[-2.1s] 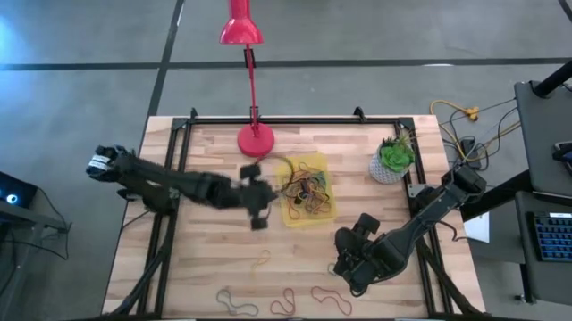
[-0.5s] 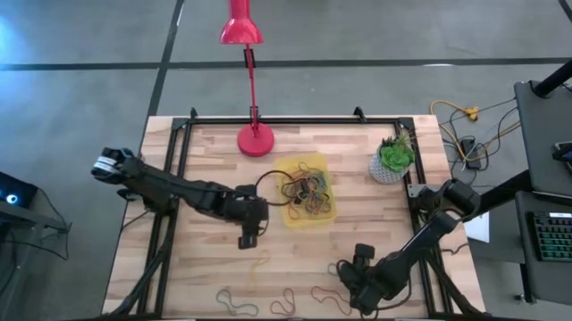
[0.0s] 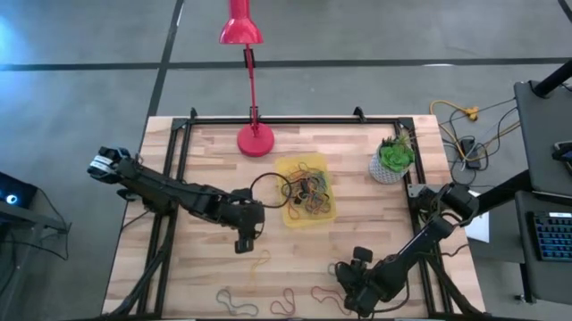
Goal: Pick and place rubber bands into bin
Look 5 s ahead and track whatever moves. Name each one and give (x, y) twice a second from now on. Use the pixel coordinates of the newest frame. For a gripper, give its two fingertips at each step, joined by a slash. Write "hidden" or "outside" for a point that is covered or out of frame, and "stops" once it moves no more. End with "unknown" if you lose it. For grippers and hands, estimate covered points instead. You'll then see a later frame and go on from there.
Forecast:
blue-green rubber band: (341, 270) (340, 271) hidden hidden hidden (310, 186) stops
robot's left gripper: (260, 220)/(261, 231) (262, 221)/(262, 233) (262, 221)/(263, 233) (258, 227)/(259, 239) (244, 244)/(245, 255) (246, 259)/(250, 269) (243, 258)/(250, 265) (252, 261)/(259, 268) (255, 263)/(261, 270) (252, 262)/(256, 267) (249, 261)/(250, 262)
robot's right gripper: (345, 282)/(347, 273) (343, 275)/(344, 274) (331, 252)/(331, 252) (310, 187)/(310, 187) (300, 202)/(306, 194) (307, 229)/(313, 218) (316, 231)/(321, 219) stops

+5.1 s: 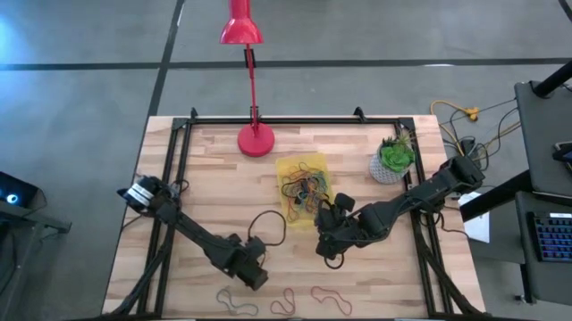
robot's left gripper: (251, 261)/(251, 261) (276, 237)/(276, 237) (306, 182)/(306, 182) (298, 217)/(299, 229) (239, 307)/(236, 319) (228, 303)/(226, 314) (232, 305)/(227, 315) (231, 298)/(227, 308) (231, 294)/(231, 296) (249, 273)/(249, 273) (289, 206)/(289, 206)
robot's right gripper: (318, 229)/(322, 216) (332, 240)/(336, 227) (357, 251)/(364, 240) (360, 259)/(367, 248) (356, 257)/(361, 244) (348, 264)/(352, 251) (348, 264)/(353, 251) (348, 262)/(353, 250) (346, 260)/(352, 248) (346, 260)/(353, 248) (350, 265)/(358, 255)

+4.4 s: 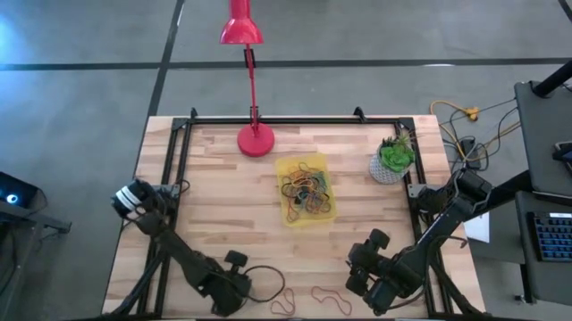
robot's left gripper: (243, 284)/(243, 284) (281, 220)/(281, 220) (303, 181)/(303, 181) (299, 205)/(301, 215) (281, 258)/(280, 271) (270, 262)/(270, 275) stops
robot's right gripper: (346, 260)/(352, 248) (349, 264)/(356, 253) (355, 268)/(363, 258) (349, 285)/(354, 272) (341, 301)/(341, 286) (333, 302)/(333, 288) (326, 295)/(327, 286) (325, 291)/(325, 291) (310, 265)/(310, 265) (304, 247)/(304, 247) (310, 276)/(311, 267)

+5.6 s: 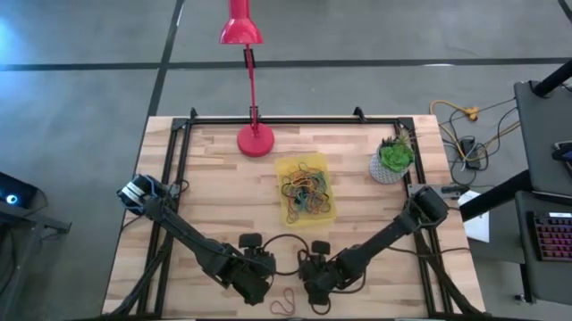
robot's right gripper: (308, 277)/(309, 268) (310, 265)/(310, 265) (312, 208)/(312, 208) (320, 252)/(320, 252) (324, 268)/(320, 260) (320, 270)/(315, 261) (325, 272)/(318, 259) (323, 267)/(318, 257) (313, 253)/(312, 251) (308, 246)/(308, 246) (297, 214)/(297, 214)

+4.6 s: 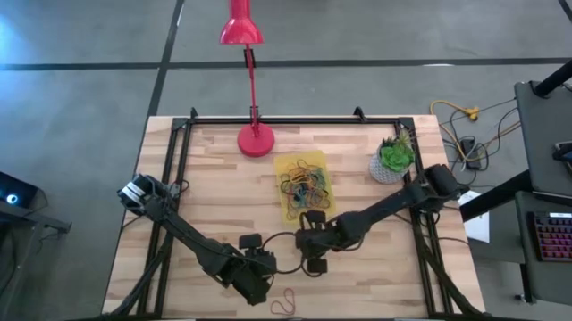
red rubber band: (284, 303) (284, 303) (284, 303) (284, 303) (284, 303) (284, 303) (284, 303) (284, 303) (284, 303) (283, 299) (280, 283)
robot's left gripper: (269, 262)/(271, 275) (270, 262)/(272, 275) (270, 267)/(271, 280) (258, 287)/(257, 301) (273, 307)/(268, 319) (281, 294)/(278, 307) (280, 299)/(276, 312) (279, 299)/(277, 305) (274, 301)/(273, 304) (275, 293)/(275, 293) (276, 240)/(276, 240)
robot's right gripper: (304, 244)/(304, 244) (296, 199)/(296, 199) (297, 188)/(297, 188) (306, 218)/(307, 207) (325, 269)/(323, 255) (329, 274)/(330, 261) stops

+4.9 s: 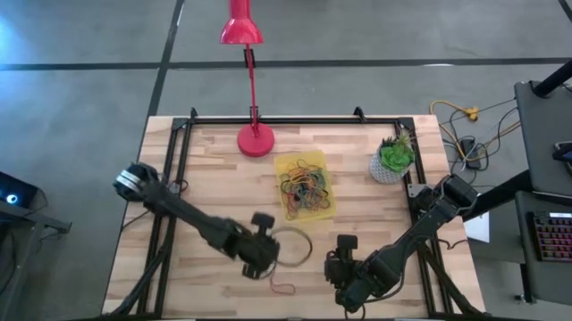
red rubber band: (280, 283) (280, 283) (280, 284) (282, 278) (285, 272) (288, 264) (289, 260) (289, 260) (289, 260) (291, 255) (298, 231)
robot's left gripper: (274, 248)/(274, 248) (273, 280)/(272, 281) (278, 280)/(271, 291) (275, 277)/(272, 281) (276, 267)/(276, 267) (291, 244)/(291, 244) (280, 248)/(278, 251) (285, 247)/(280, 257) (284, 248)/(281, 254) (284, 246)/(284, 246) (306, 213)/(306, 213)

